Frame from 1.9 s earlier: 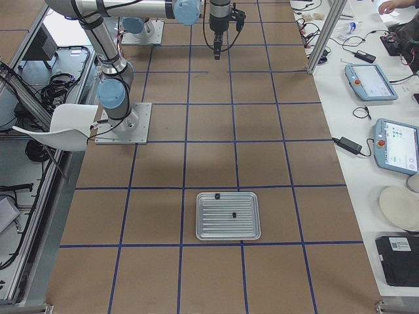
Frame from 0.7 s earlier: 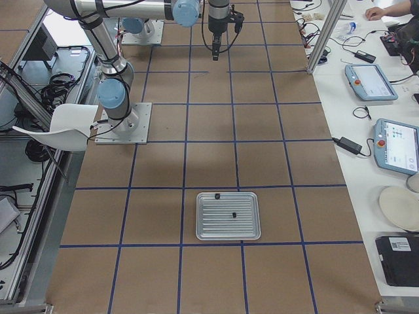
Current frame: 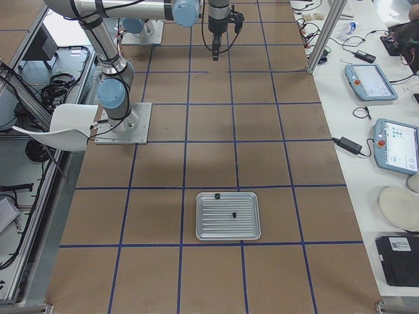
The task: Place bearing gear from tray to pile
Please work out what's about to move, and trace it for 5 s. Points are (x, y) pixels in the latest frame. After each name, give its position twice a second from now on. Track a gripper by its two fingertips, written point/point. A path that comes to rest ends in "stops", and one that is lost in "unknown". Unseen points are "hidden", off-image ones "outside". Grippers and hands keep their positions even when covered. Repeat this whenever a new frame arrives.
robot's right gripper: (217, 47)/(215, 60) (216, 48)/(213, 61) (216, 49)/(214, 63) (217, 60)/(216, 74) (214, 84)/(214, 101) (209, 118)/(207, 138) (215, 151)/(215, 172) (224, 181)/(222, 202) (230, 194)/(224, 214) (236, 206)/(230, 225) (238, 207)/(232, 224)

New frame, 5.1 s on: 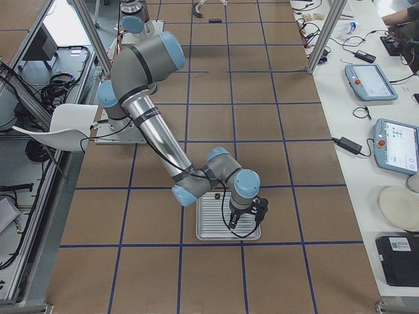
small black bearing gear: hidden hidden hidden hidden (253, 179) (253, 147) (253, 109) (247, 81) (231, 73) (224, 70) (221, 70)
robot's left gripper: outside outside outside outside outside outside outside outside outside outside (225, 4)/(225, 12)
robot's right gripper: (238, 207)/(233, 224) (238, 209)/(234, 222) (237, 212)/(234, 219) (233, 213)/(231, 218) (247, 183)/(247, 188) (262, 138)/(263, 142) (260, 100)/(260, 104) (245, 76)/(245, 79) (228, 69)/(228, 72) (222, 66)/(222, 69) (219, 68)/(218, 71)

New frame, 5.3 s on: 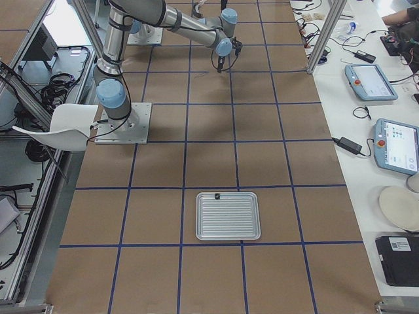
small black bearing gear: (219, 71) (219, 71) (219, 71) hidden hidden hidden (219, 68) (223, 52) (225, 34) (220, 22) (215, 16)
robot's left gripper: (223, 8)/(223, 16) (221, 12)/(221, 20) (219, 31)/(220, 40) (220, 59)/(223, 68) (220, 64)/(222, 74) (219, 66)/(222, 75) (220, 69)/(221, 72) (222, 53)/(223, 56) (224, 30)/(225, 33) (216, 13)/(216, 15) (211, 10)/(211, 12)
robot's right gripper: (220, 66)/(219, 71) (224, 64)/(223, 74) (234, 82)/(234, 95) (234, 116)/(236, 132) (222, 143)/(232, 160) (215, 163)/(230, 178) (212, 181)/(230, 193) (214, 190)/(234, 197) (215, 195)/(233, 199) (217, 195)/(230, 198) (215, 195)/(228, 198)

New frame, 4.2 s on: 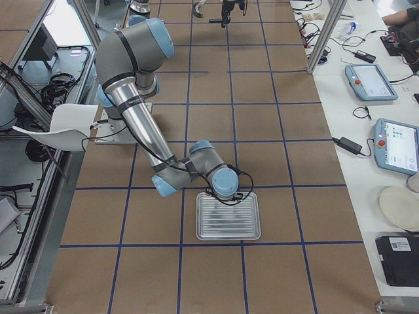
small black bearing gear: (223, 27) (218, 20) (213, 14) (213, 12) (212, 12) (210, 13) stops
robot's left gripper: (222, 24)/(222, 27) (214, 10)/(214, 12) (211, 10)/(211, 12) (212, 5)/(212, 12) (216, 6)/(216, 14) (222, 11)/(223, 19) (231, 1)/(233, 10) outside stops
robot's right gripper: (215, 195)/(233, 199) (217, 195)/(230, 198) (214, 196)/(227, 199) (212, 197)/(225, 200) (214, 201)/(215, 201) (212, 202)/(212, 202) (208, 200)/(217, 202) (209, 197)/(220, 200) (210, 196)/(220, 199) (213, 193)/(216, 194) (223, 156)/(226, 157)

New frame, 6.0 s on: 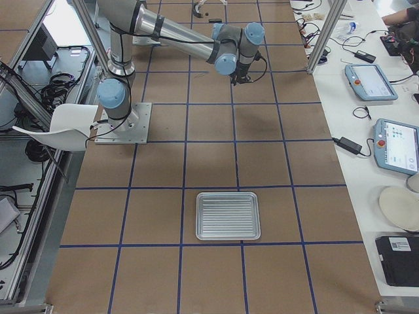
larger black bearing gear: (234, 83) (225, 76) (217, 68) (217, 68) (218, 69) hidden hidden hidden hidden hidden hidden
robot's left gripper: outside outside outside outside outside/(230, 1) (226, 2)/(227, 11) (221, 36)/(224, 46) (216, 53)/(218, 64) (216, 59)/(219, 69) (216, 64)/(217, 67) (218, 57)/(219, 59)
robot's right gripper: (232, 82)/(234, 84) (222, 68)/(224, 70) (214, 65)/(216, 67) (213, 67)/(215, 69) (212, 63)/(220, 69) (220, 66)/(229, 77) (228, 72)/(230, 86) (227, 63)/(222, 77) (224, 50)/(218, 63) (220, 49)/(214, 61) (219, 50)/(212, 62)

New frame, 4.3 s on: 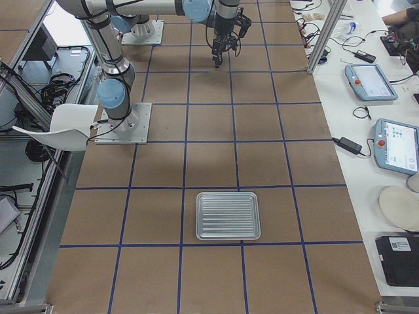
robot's left gripper: (216, 63)/(218, 67) (217, 62)/(217, 65) (224, 41)/(225, 43) (227, 14)/(228, 16) (221, 1)/(221, 3) (218, 2)/(218, 4) outside/(218, 3) outside outside outside outside
robot's right gripper: (221, 48)/(215, 60) (219, 50)/(213, 62) (218, 50)/(212, 61) (216, 49)/(210, 61) (215, 47)/(209, 59) stops

